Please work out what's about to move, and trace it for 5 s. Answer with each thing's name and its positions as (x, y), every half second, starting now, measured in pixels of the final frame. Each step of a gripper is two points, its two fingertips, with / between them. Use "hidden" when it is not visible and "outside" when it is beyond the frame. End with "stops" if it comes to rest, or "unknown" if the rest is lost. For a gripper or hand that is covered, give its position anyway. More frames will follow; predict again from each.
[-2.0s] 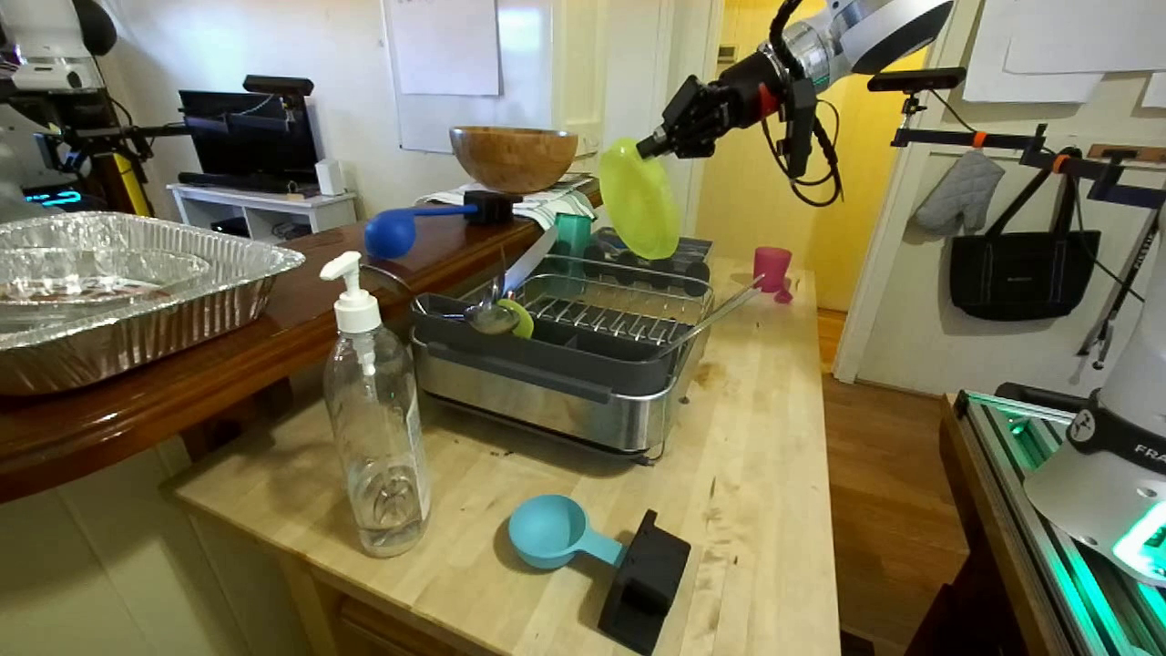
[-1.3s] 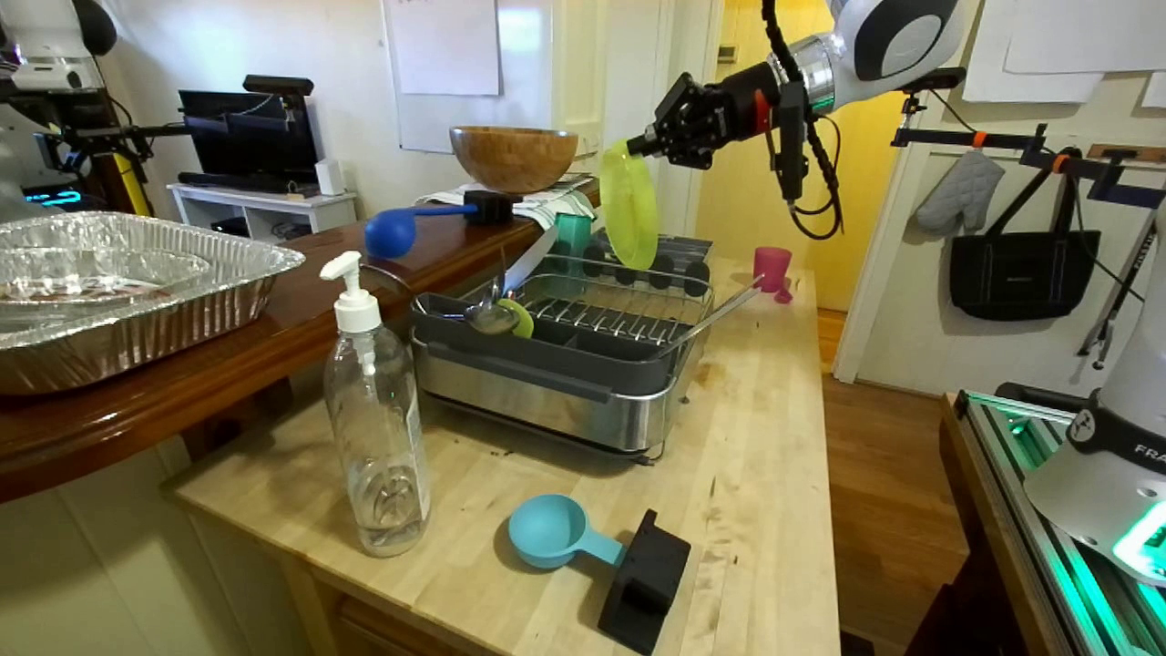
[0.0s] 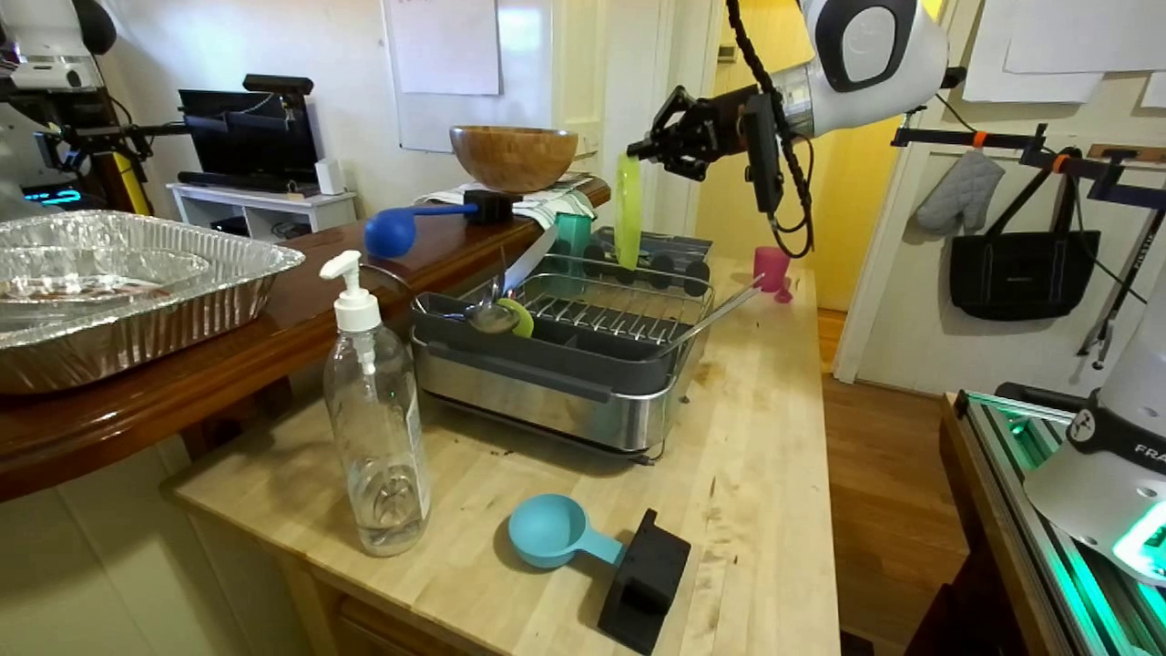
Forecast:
green plastic plate: (627, 213) (611, 222) (607, 225) (604, 228) (602, 229) (598, 236) (591, 251) (584, 260) (574, 263) stops
gripper: (629, 158)/(628, 155) (612, 168)/(611, 166) (612, 173)/(611, 171) (604, 181)/(603, 179) (598, 174)/(597, 171) (595, 184)/(594, 181) (586, 199)/(585, 197) (565, 216)/(563, 214) (549, 219)/(547, 217) (545, 227)/(543, 224) (546, 229)/(544, 227)

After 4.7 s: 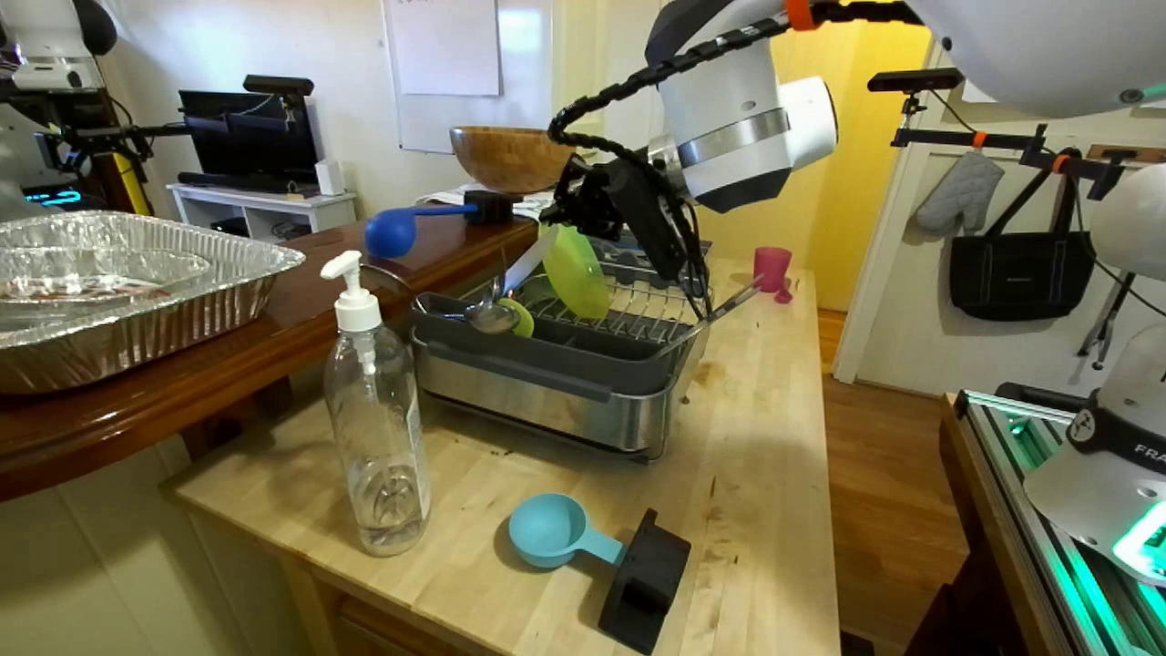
gripper: (546, 228)/(544, 226) (549, 227)/(548, 225) (571, 228)/(569, 225) (585, 239)/(579, 231) (606, 234)/(580, 198) (610, 218)/(578, 164) (619, 203)/(584, 152) (630, 189)/(592, 141) (643, 183)/(602, 141) (657, 180)/(616, 144) (672, 178)/(636, 146)

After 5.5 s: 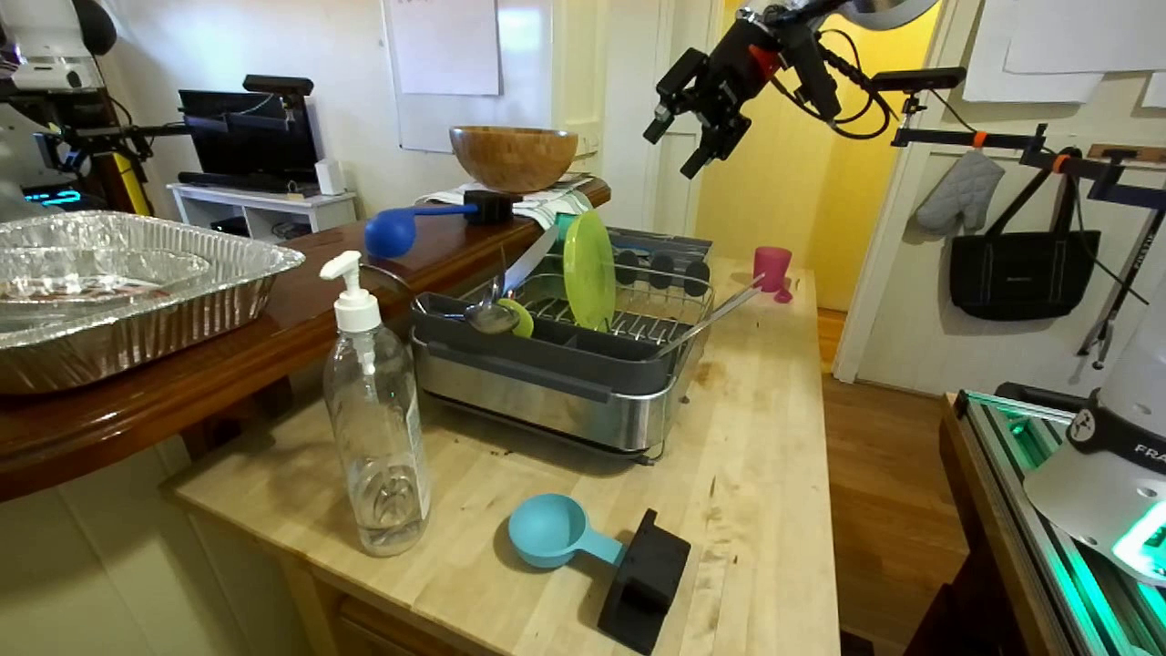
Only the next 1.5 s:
gripper: (684, 176)/(651, 145) (692, 172)/(663, 150) (696, 174)/(673, 166) (698, 176)/(677, 172)

